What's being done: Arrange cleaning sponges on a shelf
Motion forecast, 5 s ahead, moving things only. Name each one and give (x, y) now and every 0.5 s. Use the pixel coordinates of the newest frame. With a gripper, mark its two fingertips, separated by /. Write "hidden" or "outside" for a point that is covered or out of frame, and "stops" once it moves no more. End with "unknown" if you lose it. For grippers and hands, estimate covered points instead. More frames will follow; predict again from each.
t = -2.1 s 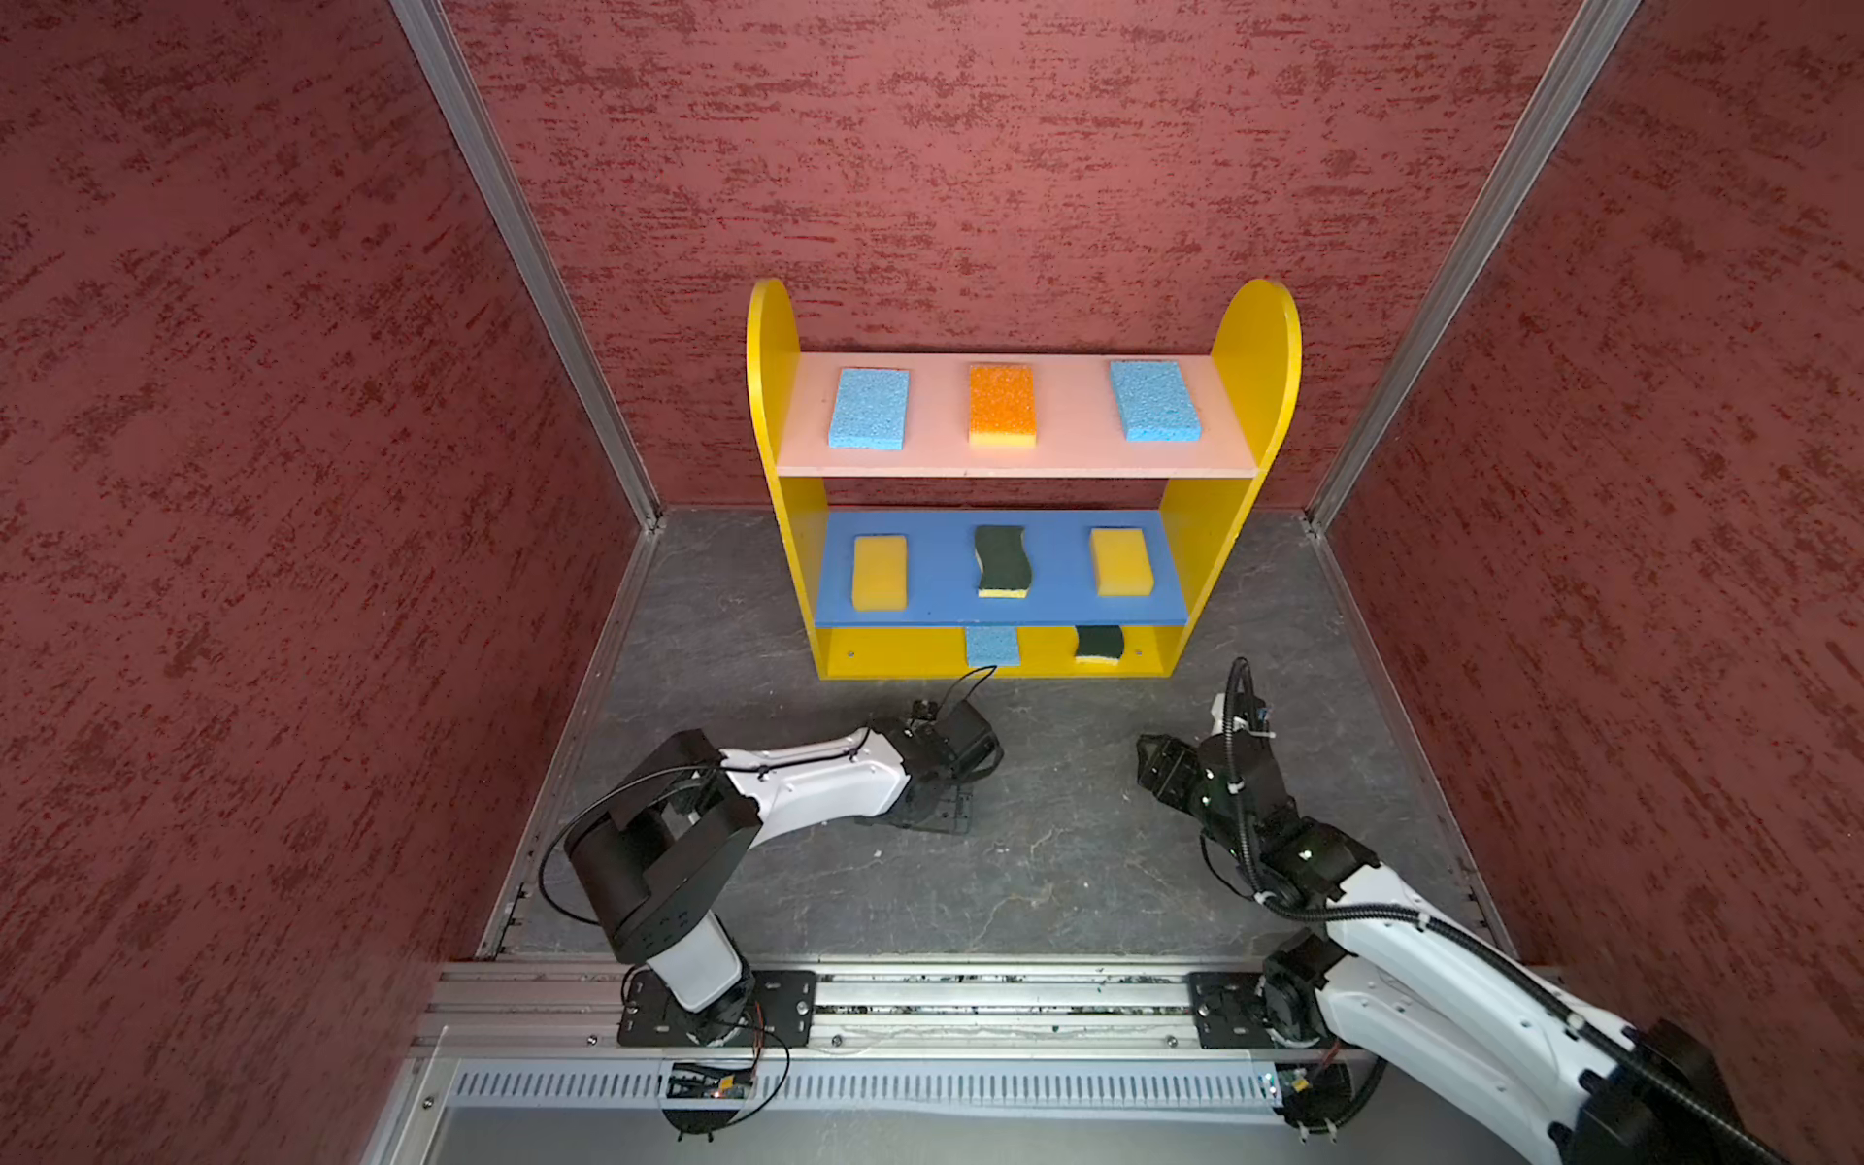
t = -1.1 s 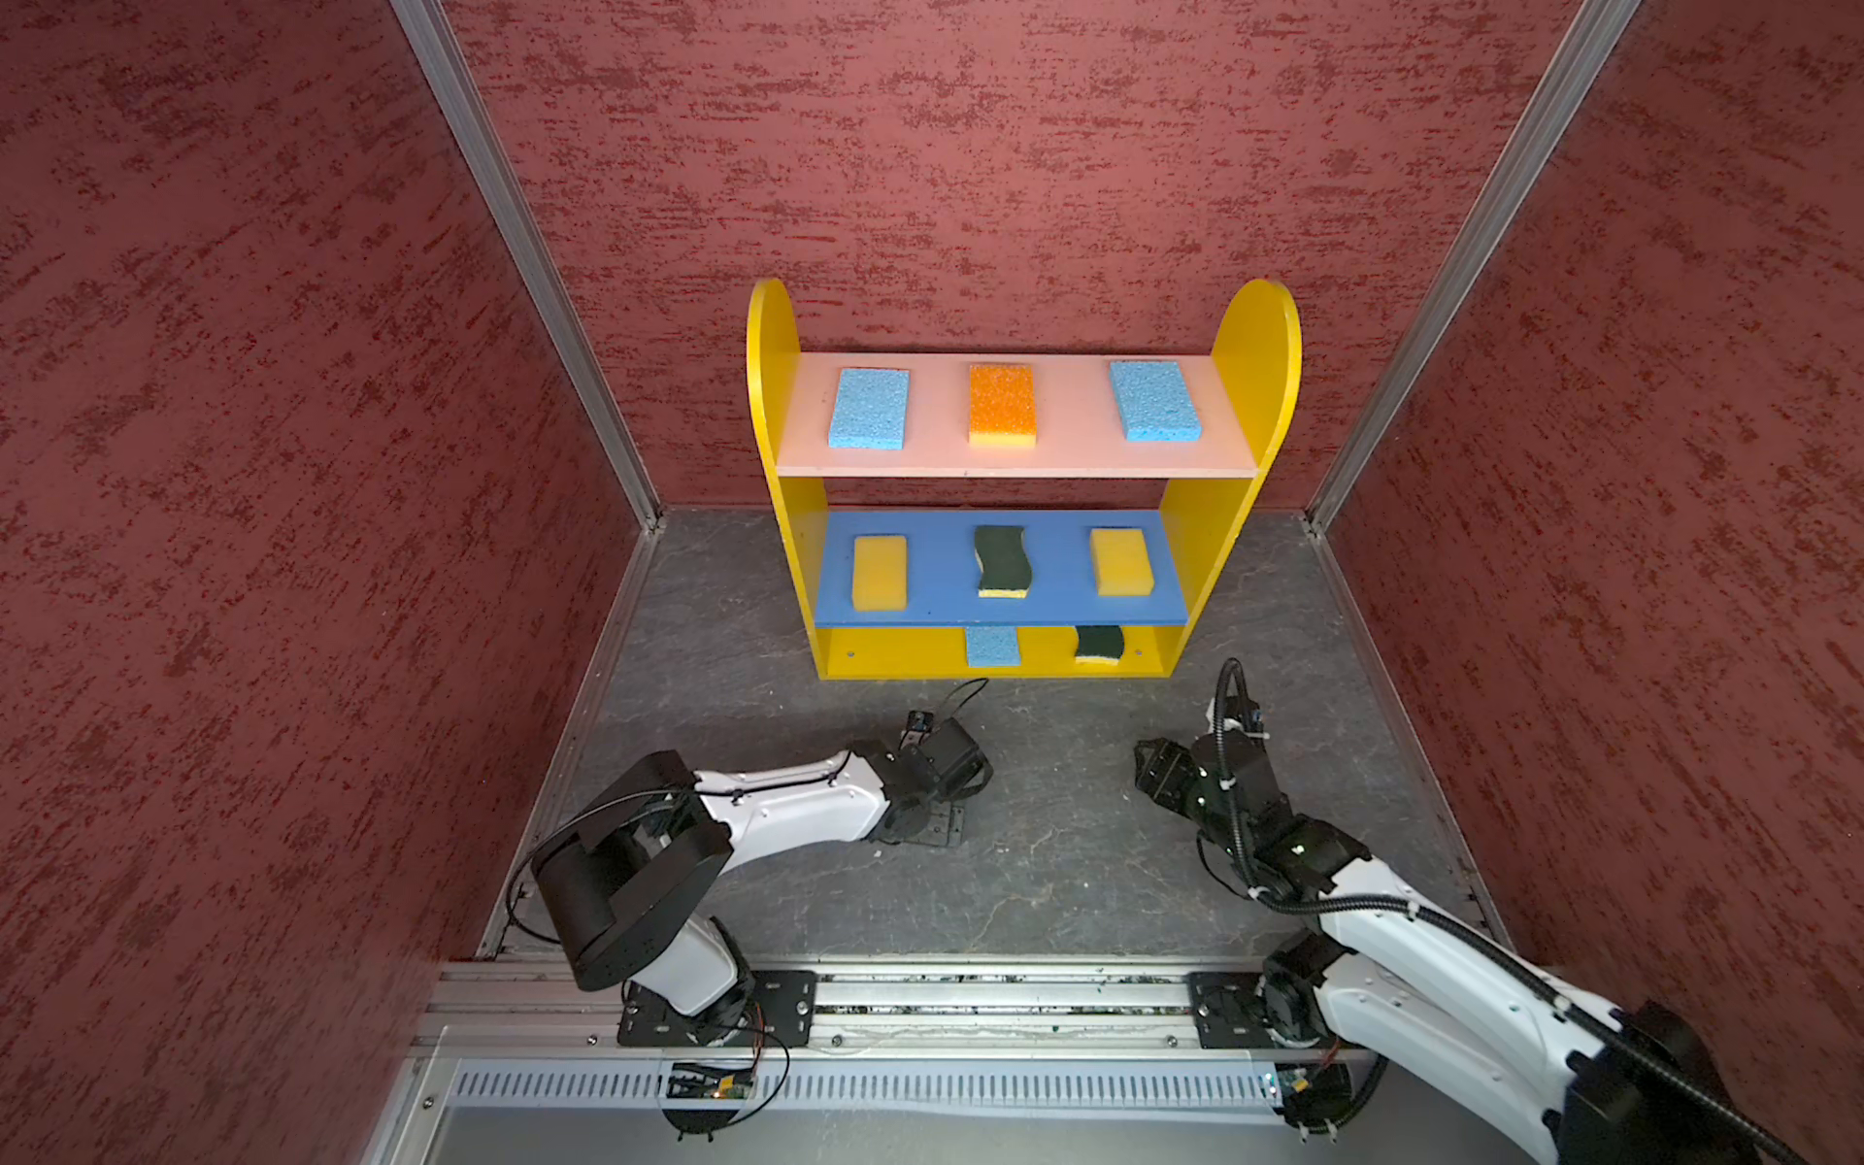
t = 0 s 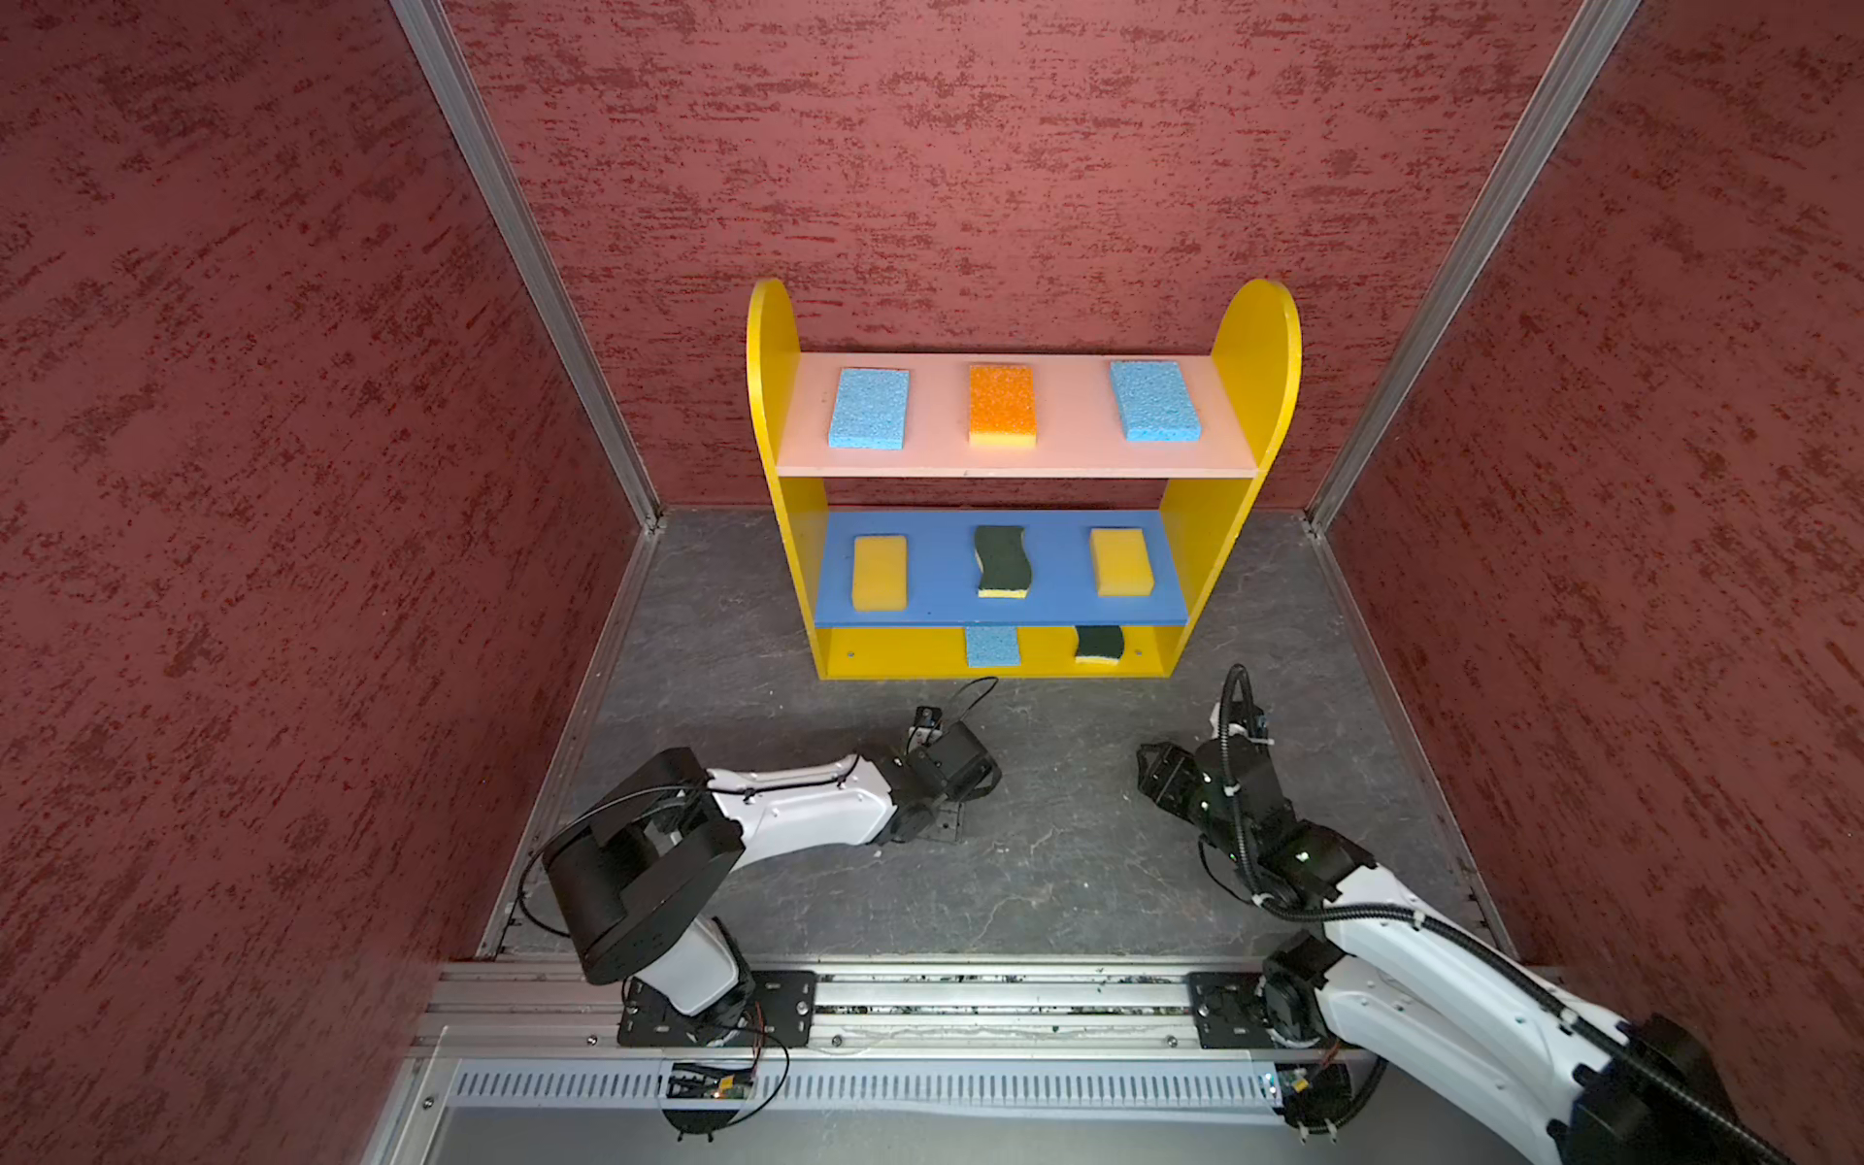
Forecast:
robot's left gripper: (897, 804)/(946, 811) (857, 768)/(904, 768) (857, 717)/(904, 718) (857, 696)/(903, 698) (856, 689)/(900, 690) (850, 692)/(895, 693) (852, 670)/(898, 668) (861, 660)/(906, 659) (859, 650)/(904, 648) (857, 650)/(905, 647) (849, 663)/(900, 661)
robot's right gripper: (1142, 750)/(1184, 772) (1141, 750)/(1184, 772) (1136, 752)/(1178, 773) (1130, 756)/(1171, 775) (1118, 760)/(1159, 777) stops

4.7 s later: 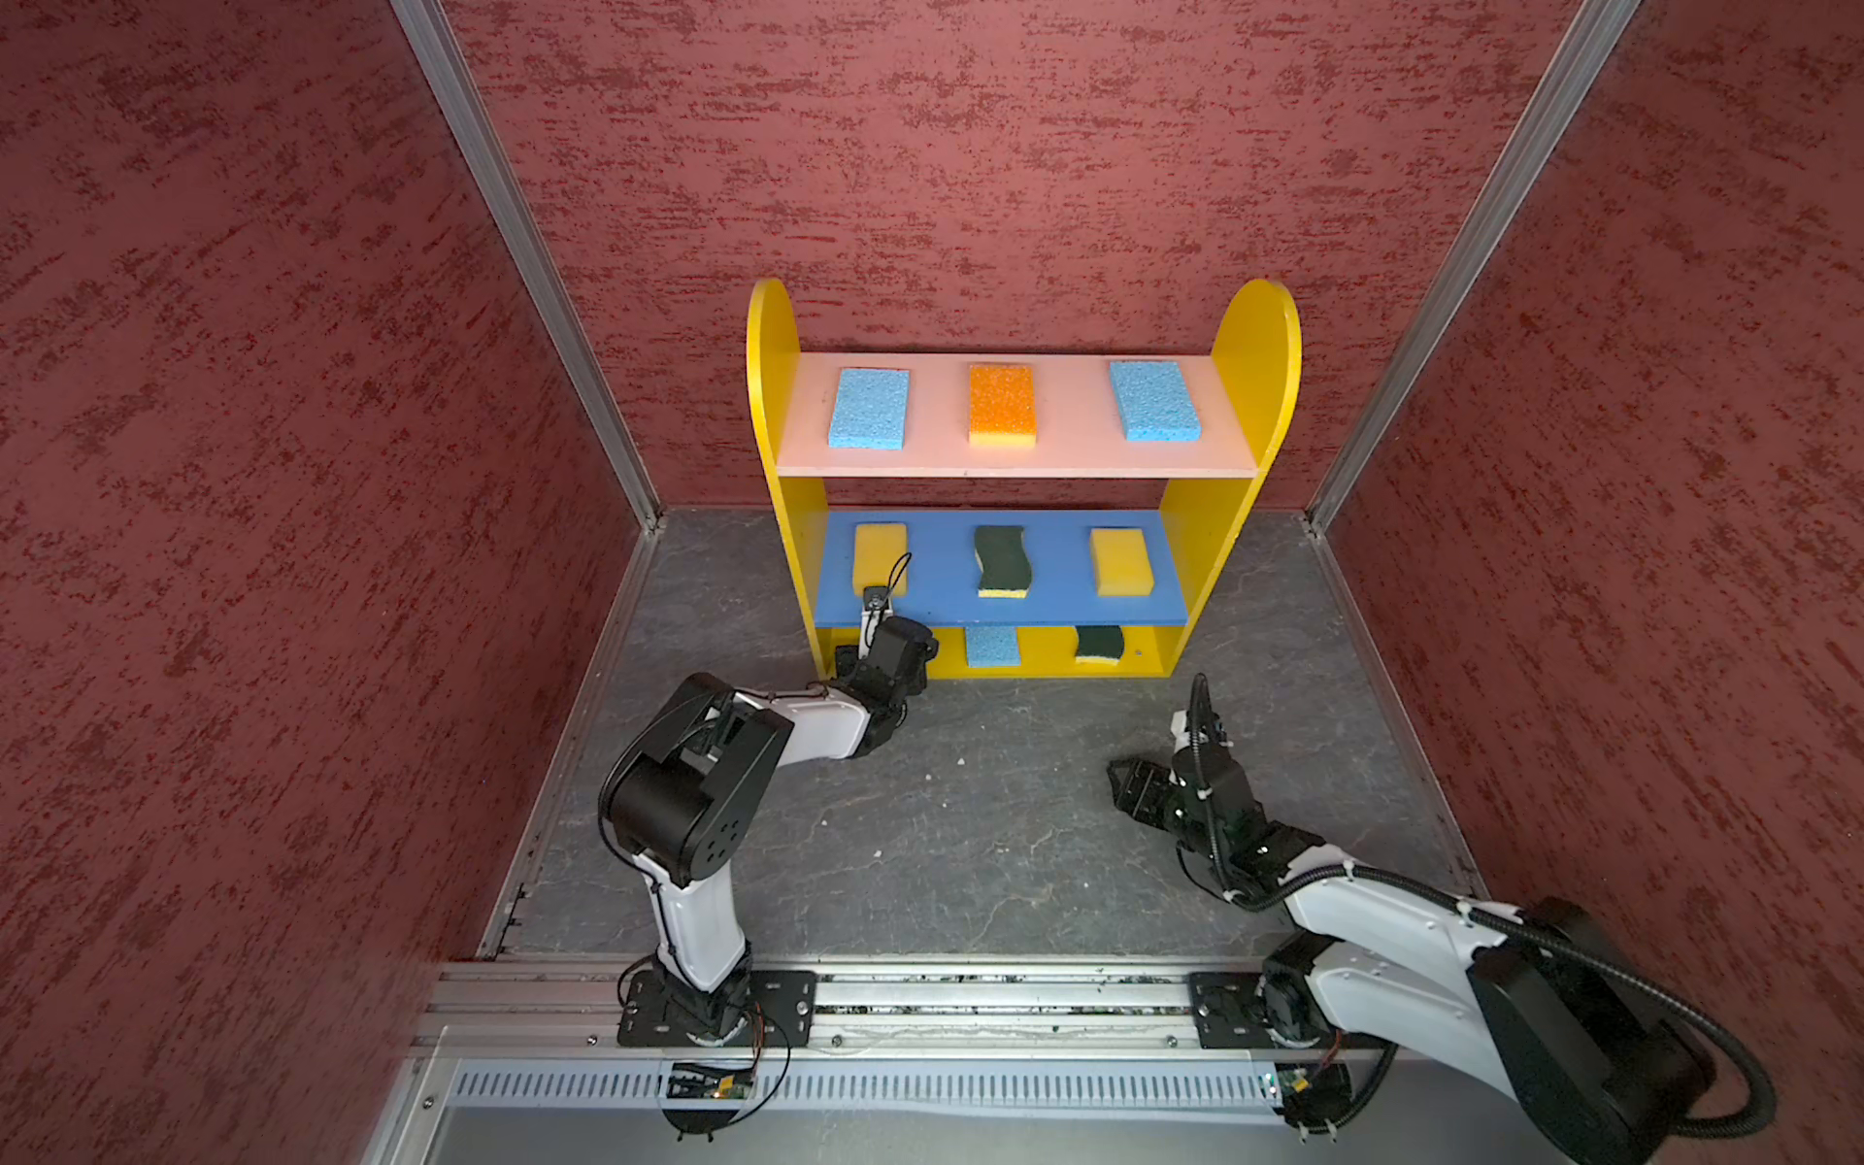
robot's left gripper: (856, 650)/(905, 647) (850, 674)/(904, 675) (808, 688)/(867, 684) (760, 746)/(818, 731) (758, 765)/(814, 746) stops
robot's right gripper: (1111, 766)/(1149, 781) (1111, 763)/(1145, 776) (1098, 758)/(1125, 769) (1026, 766)/(1052, 774) (969, 756)/(993, 765) (933, 745)/(946, 752) (915, 737)/(918, 738) (906, 724)/(907, 725) (898, 711)/(899, 712) (889, 689)/(890, 690) (891, 677)/(891, 678)

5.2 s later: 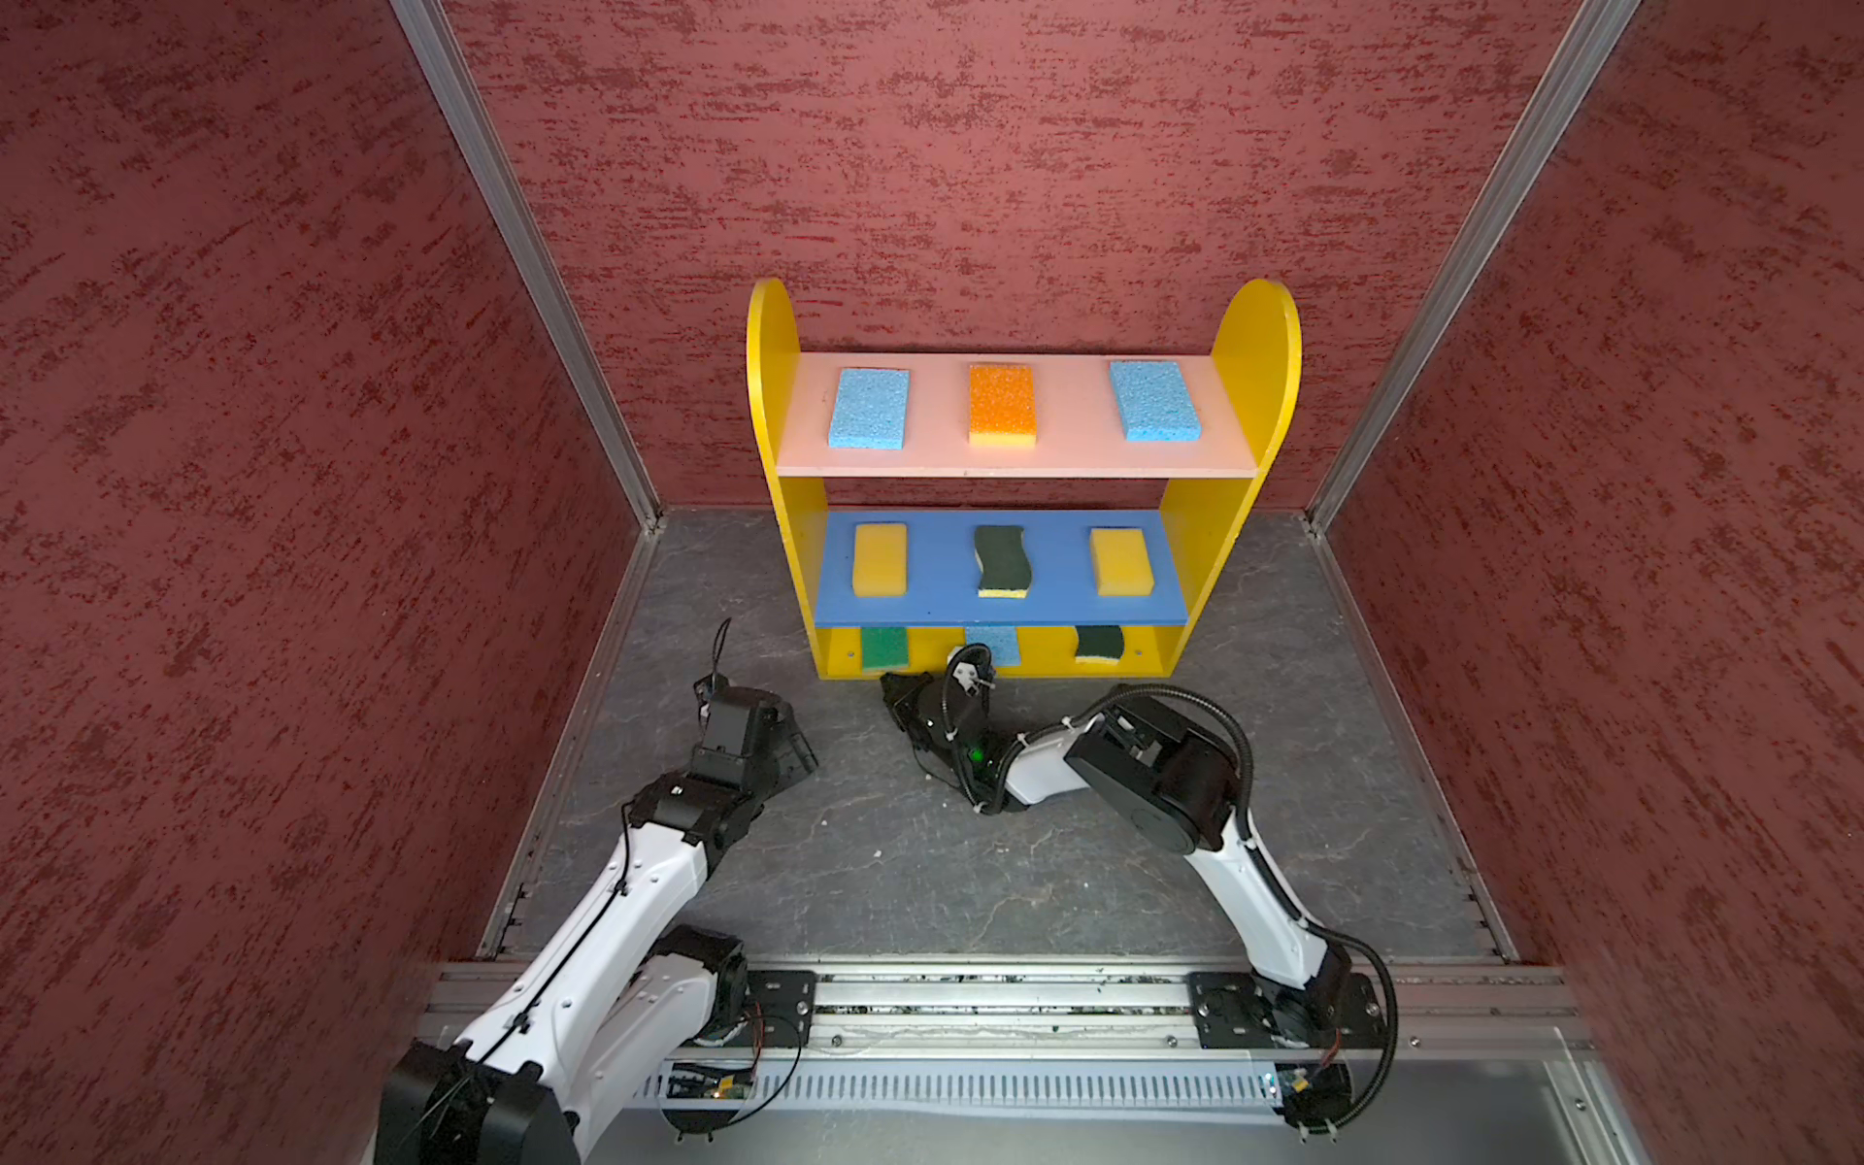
robot's right gripper: (888, 674)/(889, 675) (887, 678)/(887, 679) (882, 672)/(882, 673) (885, 672)/(885, 673) (878, 667)/(879, 668) (881, 666)/(881, 667) (884, 663)/(885, 666) (888, 664)/(889, 668) (884, 694)/(890, 701) (898, 692)/(914, 699) (982, 724)/(1010, 729)

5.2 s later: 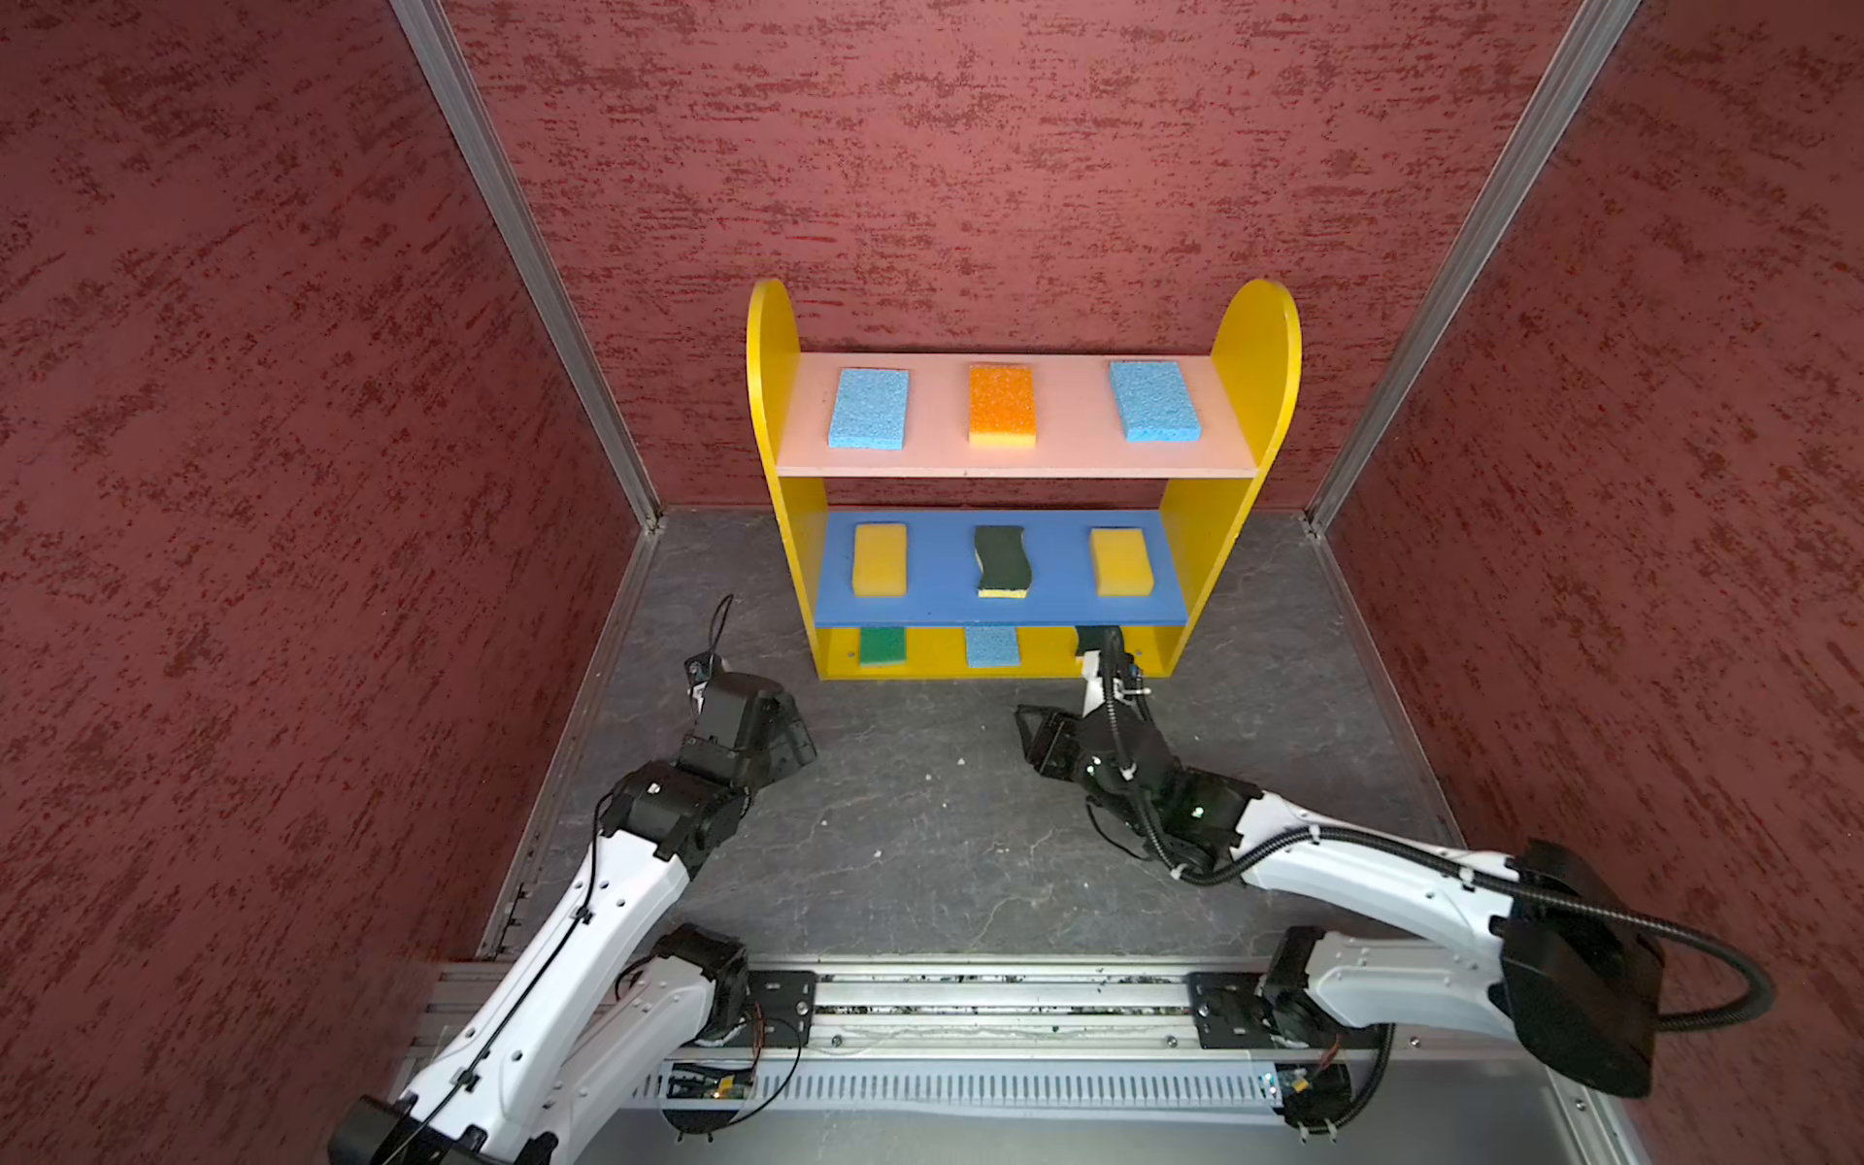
robot's left gripper: (727, 752)/(795, 722) (690, 725)/(765, 685) (652, 694)/(726, 653) (663, 688)/(735, 660) (694, 661)/(762, 642) (724, 659)/(791, 651) stops
robot's right gripper: (1021, 710)/(1051, 718) (1166, 633)/(1219, 661) (1244, 612)/(1300, 648) (1273, 654)/(1338, 688) (1259, 640)/(1326, 666) (1241, 669)/(1308, 687) (1245, 660)/(1312, 677) (1245, 660)/(1312, 677) (1245, 660)/(1312, 677) (1238, 654)/(1304, 669) (1224, 649)/(1290, 658)

